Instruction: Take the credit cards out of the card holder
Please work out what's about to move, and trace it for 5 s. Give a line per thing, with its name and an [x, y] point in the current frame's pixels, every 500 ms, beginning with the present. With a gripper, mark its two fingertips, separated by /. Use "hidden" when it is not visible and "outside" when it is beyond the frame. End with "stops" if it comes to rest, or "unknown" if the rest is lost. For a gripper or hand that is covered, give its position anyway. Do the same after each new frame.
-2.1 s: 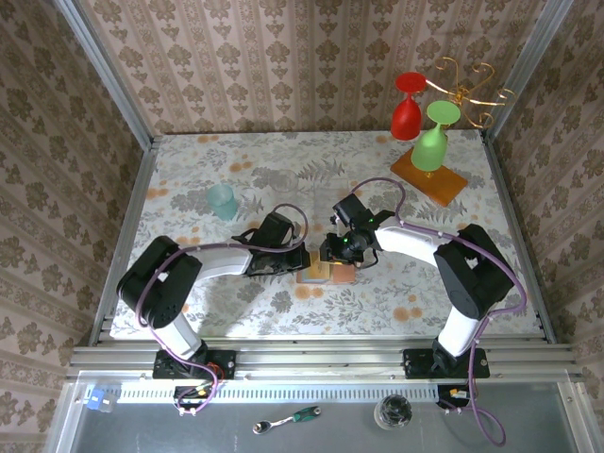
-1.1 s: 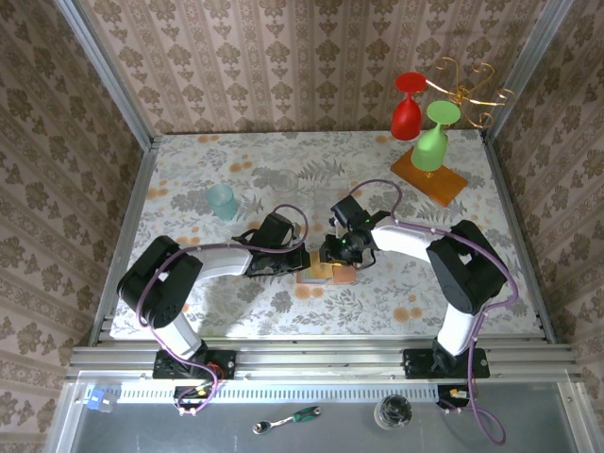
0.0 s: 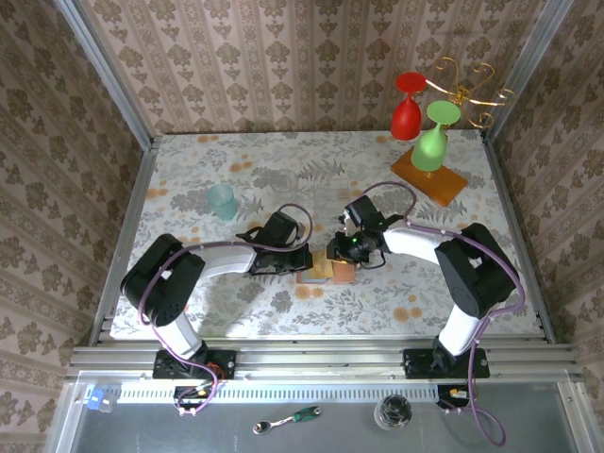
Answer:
gold credit card: [322, 264] [322, 264] [322, 264] [322, 264] [322, 264] [321, 264] [322, 263] [329, 260] [337, 252] [343, 230] [343, 199]
robot's left gripper: [311, 264]/[312, 264] [311, 264]/[312, 264] [311, 264]/[312, 264] [311, 264]/[311, 264] [311, 264]/[312, 264] [311, 264]/[311, 264] [310, 264]/[311, 264] [310, 264]/[311, 264] [312, 257]/[312, 257] [301, 249]/[302, 249] [291, 246]/[291, 246]
robot's right gripper: [328, 256]/[334, 258] [328, 260]/[333, 261] [329, 261]/[331, 261] [333, 261]/[334, 262] [331, 263]/[335, 264] [326, 263]/[329, 265] [328, 262]/[329, 263] [336, 255]/[337, 255] [343, 252]/[343, 253] [348, 228]/[349, 228] [347, 197]/[347, 197]

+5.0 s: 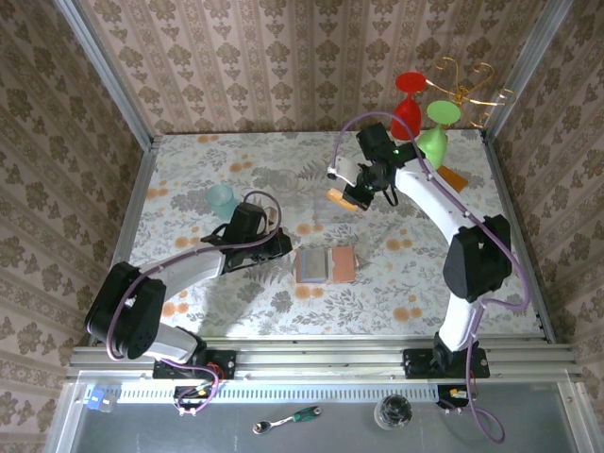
gold credit card: [343, 199] [335, 194] [335, 201] [335, 207] [335, 214] stops
robot's left gripper: [291, 246]/[291, 246] [281, 242]/[282, 242] [275, 241]/[275, 241] [275, 242]/[275, 242] [274, 242]/[274, 241] [274, 243]/[275, 243] [275, 242]/[275, 242] [278, 241]/[278, 241] [291, 246]/[291, 245] [298, 249]/[298, 249] [300, 261]/[300, 260]
robot's right gripper: [346, 197]/[347, 196] [339, 191]/[339, 190] [335, 194]/[335, 194] [338, 203]/[338, 202] [337, 208]/[337, 208] [335, 213]/[335, 212] [334, 214]/[334, 209] [336, 201]/[337, 195] [338, 220]/[345, 215] [327, 243]/[335, 244] [319, 254]/[327, 256]

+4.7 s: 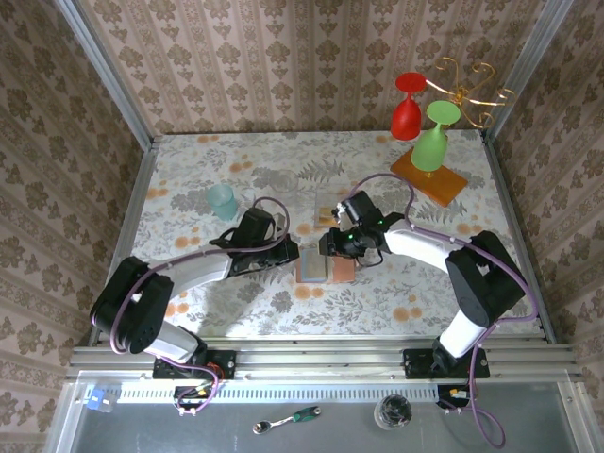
robot's left gripper: [298, 253]/[299, 253] [299, 264]/[299, 264] [297, 267]/[298, 267] [296, 268]/[297, 268] [296, 269]/[296, 269] [295, 268]/[295, 268] [294, 266]/[295, 265] [300, 259]/[305, 257] [306, 260]/[310, 258] [309, 259]/[313, 257] [316, 255]/[319, 253]
robot's right gripper: [321, 250]/[329, 251] [319, 256]/[327, 258] [318, 261]/[328, 263] [317, 262]/[325, 264] [315, 262]/[321, 263] [318, 262]/[325, 264] [320, 262]/[327, 263] [320, 262]/[327, 263] [320, 262]/[327, 264] [320, 261]/[327, 262] [327, 253]/[334, 254]

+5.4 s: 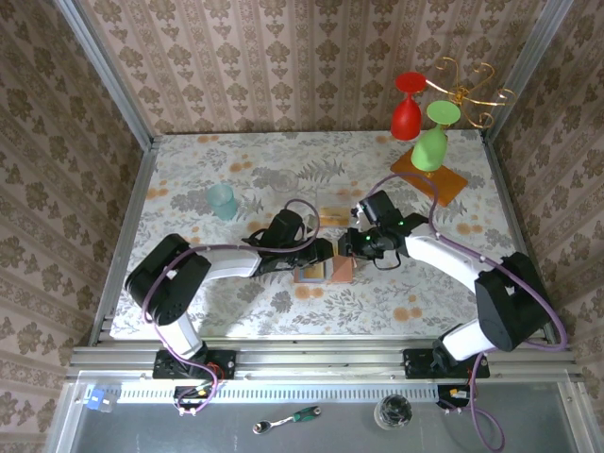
robot's left gripper: [328, 256]/[335, 253] [342, 257]/[350, 254] [342, 250]/[350, 246] [319, 242]/[326, 238] [296, 249]/[303, 244] [295, 249]/[301, 244] [297, 253]/[304, 249] [303, 252]/[308, 250] [305, 255]/[306, 255] [305, 257]/[305, 257] [303, 260]/[304, 260]
robot's right gripper: [340, 250]/[347, 252] [354, 244]/[362, 246] [354, 247]/[362, 249] [339, 248]/[347, 250] [318, 253]/[326, 255] [318, 259]/[326, 261] [323, 263]/[331, 265] [321, 254]/[330, 256] [318, 253]/[326, 255] [315, 257]/[323, 259] [315, 262]/[322, 264]

